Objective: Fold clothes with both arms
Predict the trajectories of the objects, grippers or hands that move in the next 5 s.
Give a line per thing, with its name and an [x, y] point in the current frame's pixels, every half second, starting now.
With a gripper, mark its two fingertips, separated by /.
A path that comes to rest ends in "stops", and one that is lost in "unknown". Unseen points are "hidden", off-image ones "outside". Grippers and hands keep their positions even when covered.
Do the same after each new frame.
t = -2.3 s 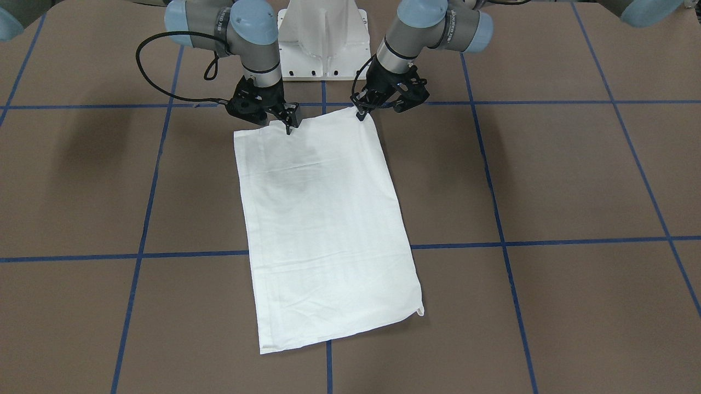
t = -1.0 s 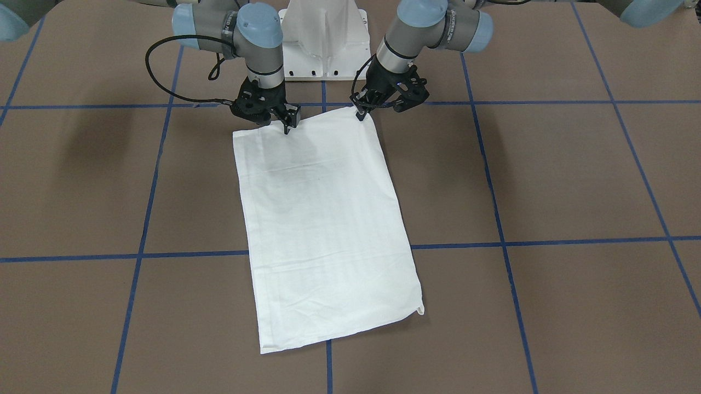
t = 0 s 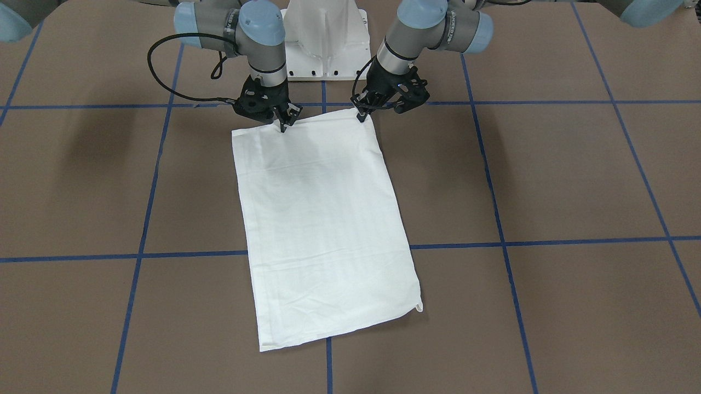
white cloth: [324, 230] [325, 228] [326, 225] [326, 201] [328, 157] [330, 167] [332, 185] [334, 202] [336, 206] [338, 208] [340, 210]
robot's left gripper: [362, 120]/[360, 120] [361, 119]/[360, 120] [362, 114]/[361, 114] [363, 89]/[361, 89] [366, 47]/[365, 47] [378, 73]/[376, 74] [391, 150]/[389, 151] [398, 190]/[396, 191] [407, 201]/[399, 203] [437, 206]/[407, 219] [459, 211]/[427, 223]
robot's right gripper: [284, 130]/[268, 124] [280, 128]/[278, 127] [285, 119]/[283, 119] [284, 92]/[282, 91] [281, 57]/[279, 57] [291, 103]/[289, 103] [305, 170]/[302, 169] [311, 210]/[309, 209] [314, 215]/[302, 212] [329, 215]/[294, 205] [336, 206]/[299, 198]

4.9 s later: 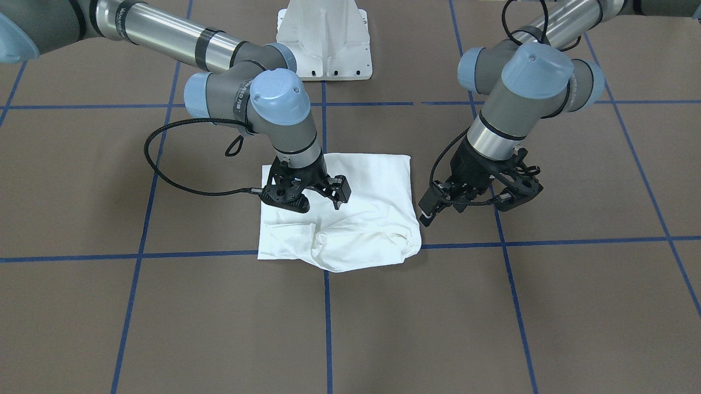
robot's left gripper: [456, 210]/[424, 222] [467, 212]/[435, 223] [464, 210]/[433, 221] [462, 207]/[429, 217] [529, 226]/[490, 228] [700, 241]/[644, 235] outside outside outside outside outside
robot's right gripper: [336, 206]/[299, 197] [327, 221]/[289, 216] [289, 260]/[247, 259] [243, 288]/[196, 287] [157, 301]/[103, 306] outside outside outside outside outside outside

